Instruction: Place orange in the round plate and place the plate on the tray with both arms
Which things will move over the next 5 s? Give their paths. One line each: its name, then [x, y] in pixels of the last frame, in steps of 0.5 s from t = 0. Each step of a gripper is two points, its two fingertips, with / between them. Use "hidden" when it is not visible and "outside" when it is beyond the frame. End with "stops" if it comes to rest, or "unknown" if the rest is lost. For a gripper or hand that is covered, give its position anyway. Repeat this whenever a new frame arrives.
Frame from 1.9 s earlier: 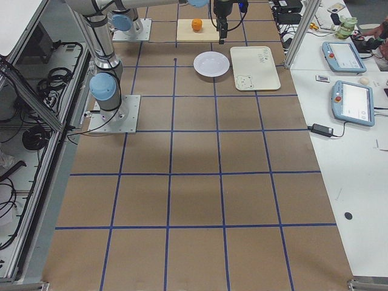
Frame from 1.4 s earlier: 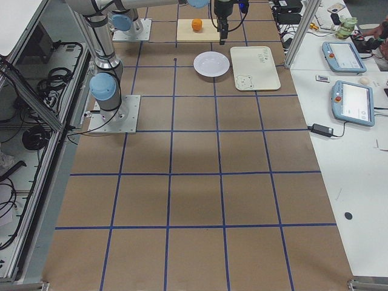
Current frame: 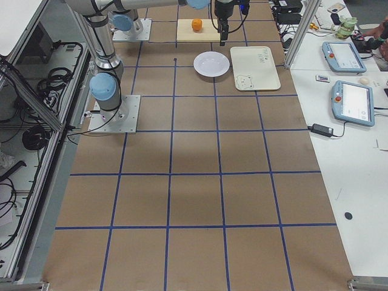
orange: [197, 25] [197, 25] [197, 25] [197, 25] [197, 25] [200, 31] [205, 40] [210, 49] [210, 57] [210, 65] [210, 65]
robot's left gripper: outside outside/[207, 3] [200, 9]/[198, 16] [199, 18]/[197, 25] [198, 23]/[196, 29] [202, 21]/[201, 27] [207, 28]/[209, 33] [209, 48]/[213, 52] [207, 60]/[210, 65] [211, 50]/[215, 55] [210, 13]/[212, 20]

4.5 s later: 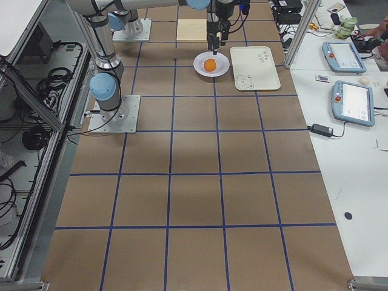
robot's left gripper: [211, 49]/[215, 54] [210, 12]/[212, 19] outside outside stops
robot's right gripper: [221, 33]/[223, 45] [224, 34]/[224, 50] [218, 53]/[217, 69] [215, 62]/[213, 77] [212, 64]/[210, 78] [211, 66]/[209, 80] [210, 67]/[209, 81] [210, 68]/[208, 80] stops

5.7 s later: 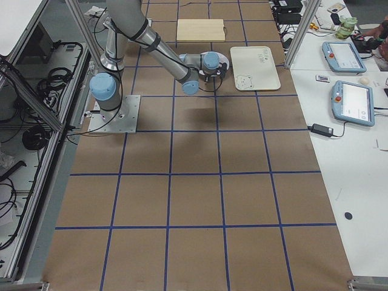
white round plate: [212, 64] [212, 64] [223, 60] [236, 56] [247, 54] [250, 58] [252, 62] stops
robot's right gripper: [208, 73]/[208, 75] [209, 73]/[208, 74] [212, 71]/[212, 72] [226, 64]/[226, 65] [249, 66]/[248, 67] [249, 71]/[249, 72] [251, 67]/[248, 76] [256, 68]/[255, 82] [239, 55]/[241, 67] [216, 32]/[219, 44] [215, 31]/[218, 43]

